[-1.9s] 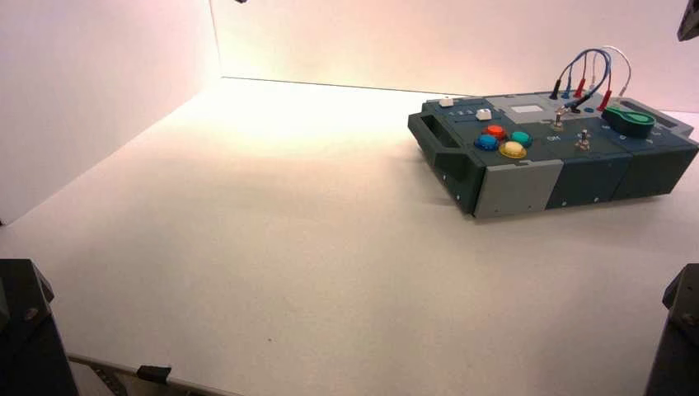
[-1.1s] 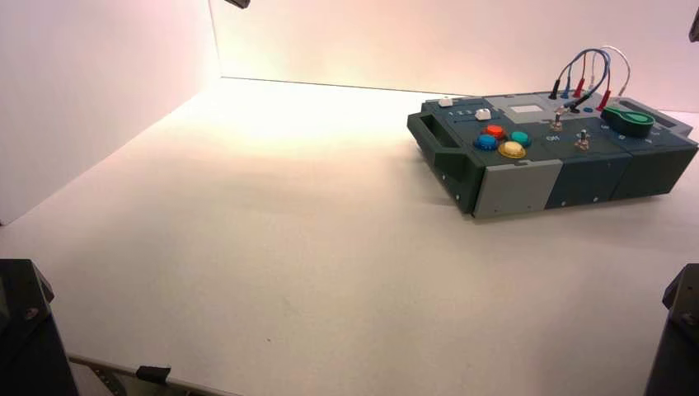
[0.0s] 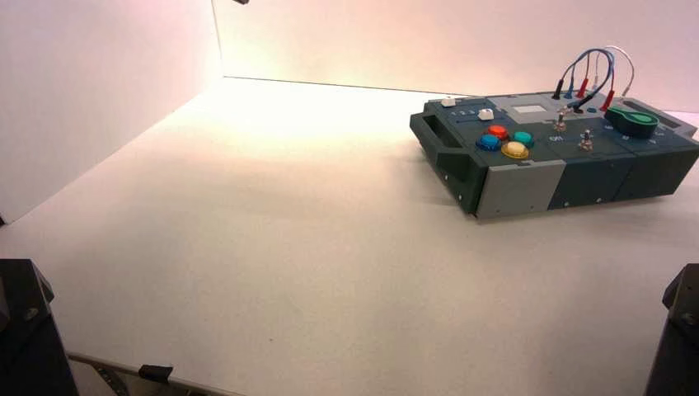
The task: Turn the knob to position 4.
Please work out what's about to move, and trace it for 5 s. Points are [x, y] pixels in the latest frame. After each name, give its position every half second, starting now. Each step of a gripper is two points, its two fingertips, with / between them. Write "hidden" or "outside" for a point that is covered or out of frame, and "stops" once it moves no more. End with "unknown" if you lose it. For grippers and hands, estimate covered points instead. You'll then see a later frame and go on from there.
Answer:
robot's left gripper: outside outside outside outside [244, 6]/[245, 6] [244, 6]/[244, 6] [274, 32]/[274, 33] [324, 58]/[324, 58] stops
robot's right gripper: outside outside outside outside [697, 71]/[697, 71] [682, 71]/[683, 71] [657, 75]/[658, 75] [652, 84]/[652, 84] [631, 95]/[631, 95] [623, 100]/[624, 100] [611, 101]/[611, 101]

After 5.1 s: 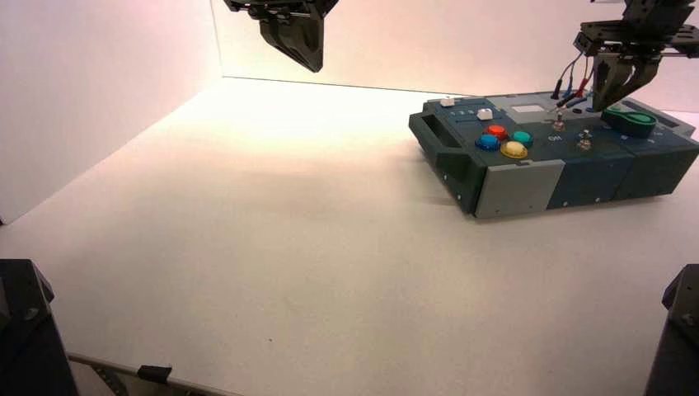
robot's right gripper: [611, 100]/[611, 100] [612, 96]/[612, 96] [620, 97]/[620, 97] [625, 96]/[625, 96] [628, 96]/[629, 96] [617, 112]/[617, 112] [619, 116]/[619, 116] [625, 110]/[625, 110] [626, 119]/[626, 119] stops

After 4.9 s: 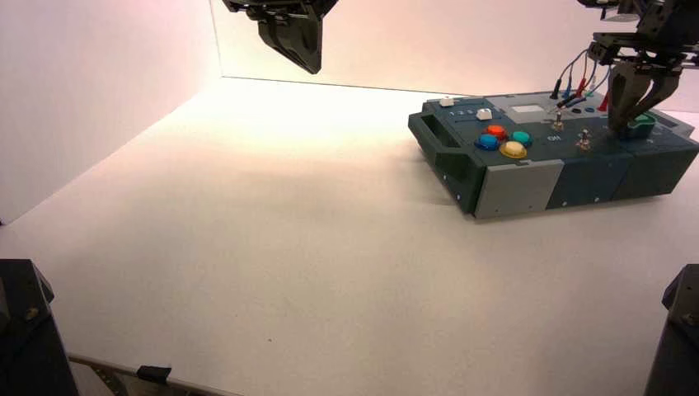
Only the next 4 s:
robot's left gripper: [322, 63]/[322, 63] [322, 63]/[322, 63] [322, 64]/[322, 64] [321, 69]/[321, 69] [321, 69]/[321, 69] [321, 68]/[322, 68] [322, 67]/[322, 67] [297, 14]/[297, 14] outside
robot's right gripper: [629, 118]/[629, 118] [637, 122]/[637, 122] [644, 122]/[644, 122] [651, 123]/[651, 123] [656, 124]/[656, 124] [656, 109]/[656, 109] [644, 94]/[645, 94] [651, 56]/[651, 56] outside

